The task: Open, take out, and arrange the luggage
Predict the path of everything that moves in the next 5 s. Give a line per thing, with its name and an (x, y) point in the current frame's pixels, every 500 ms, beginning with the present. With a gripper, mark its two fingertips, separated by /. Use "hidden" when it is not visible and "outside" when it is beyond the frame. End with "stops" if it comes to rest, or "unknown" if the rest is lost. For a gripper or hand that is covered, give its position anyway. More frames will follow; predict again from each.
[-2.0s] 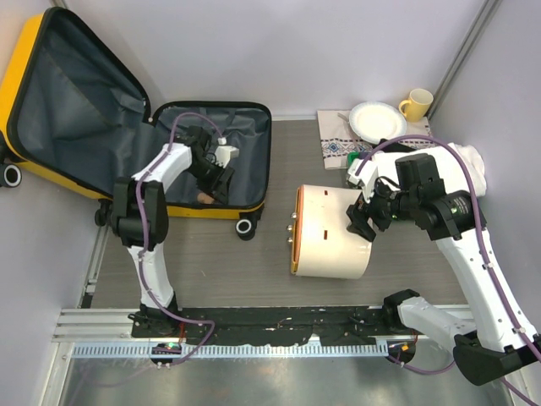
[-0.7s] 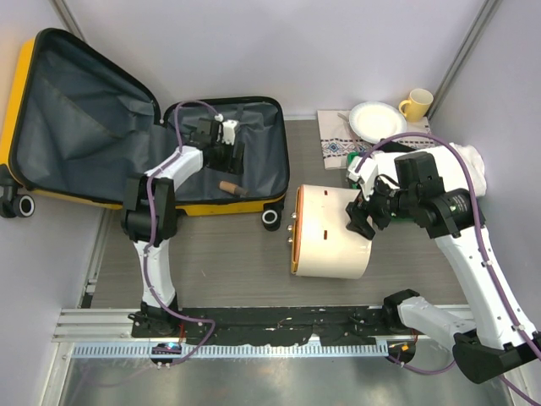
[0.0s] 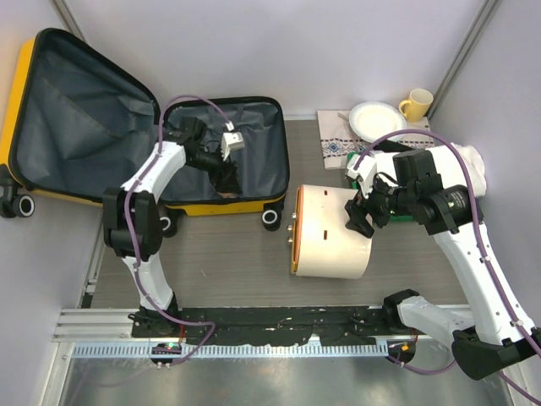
tan cosmetic bottle: (229, 193) (229, 193) hidden hidden hidden hidden hidden hidden (229, 193) (231, 191) (237, 172)
orange drawer: (318, 222) (318, 222) (318, 222) (318, 222) (318, 222) (318, 222) (310, 221) (290, 221) stops
robot's left gripper: (239, 177)/(243, 192) (284, 199)/(280, 216) (296, 214)/(293, 227) (284, 221)/(284, 221) (283, 211)/(283, 226) (298, 212)/(298, 222) (280, 214)/(280, 216) (249, 191)/(252, 209) (219, 177)/(224, 193) (227, 185)/(228, 195) (223, 178)/(225, 183)

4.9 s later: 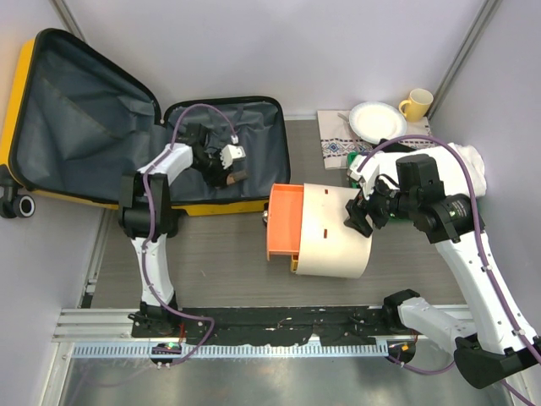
tan cosmetic bottle: (234, 178) (243, 158) (261, 171) (277, 197) (291, 215) hidden hidden hidden hidden hidden hidden
robot's left gripper: (224, 180)/(225, 185) (231, 157)/(236, 159) (258, 187)/(263, 185) (276, 211)/(281, 209) (272, 212)/(287, 205) (220, 156)/(238, 165) (217, 177)/(234, 180) (222, 179)/(234, 180) (228, 178)/(228, 178) (195, 167)/(213, 168) (178, 193)/(199, 195)
robot's right gripper: (346, 224)/(359, 204) (346, 224)/(359, 204) (350, 224)/(363, 204) (354, 220)/(369, 200) (353, 217)/(369, 198) (353, 217)/(369, 198) (353, 217)/(369, 198) (353, 217)/(369, 198) (354, 216)/(369, 197) stops

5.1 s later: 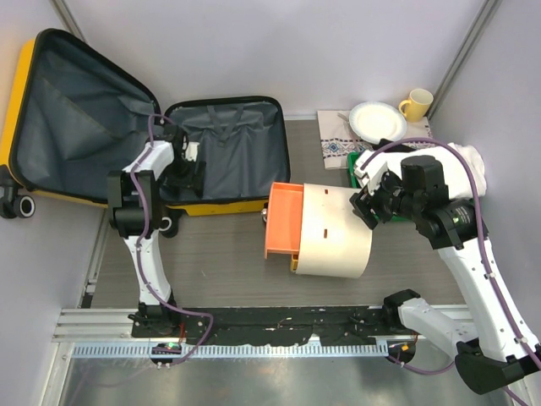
orange drawer: (289, 220) (289, 220) (289, 220) (289, 220) (289, 220) (289, 220) (289, 220) (289, 220) (294, 220) (308, 221) (320, 220)
robot's left gripper: (179, 194)/(199, 196) (187, 196)/(187, 196) (224, 163)/(234, 168) (260, 201)/(265, 203) (243, 161)/(255, 168) (234, 191)/(240, 196) (232, 199)/(242, 204) (218, 168)/(228, 175) (253, 222)/(258, 233) (281, 224)/(285, 238) (297, 218)/(298, 234)
robot's right gripper: (355, 212)/(371, 193) (355, 210)/(370, 191) (354, 208)/(370, 189) (357, 204)/(373, 185) (358, 202)/(375, 183) (360, 201)/(376, 183) (359, 198)/(375, 180) (361, 200)/(378, 181) (364, 217)/(379, 198) (350, 223)/(361, 206) (346, 226)/(356, 208)

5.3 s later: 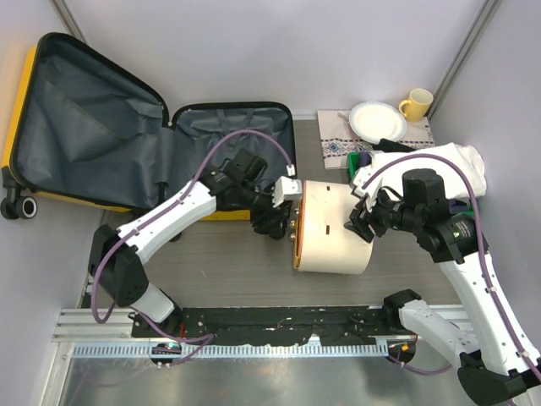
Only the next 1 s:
robot's left gripper: (281, 220)/(282, 234) (292, 221)/(297, 234) (246, 197)/(262, 215)

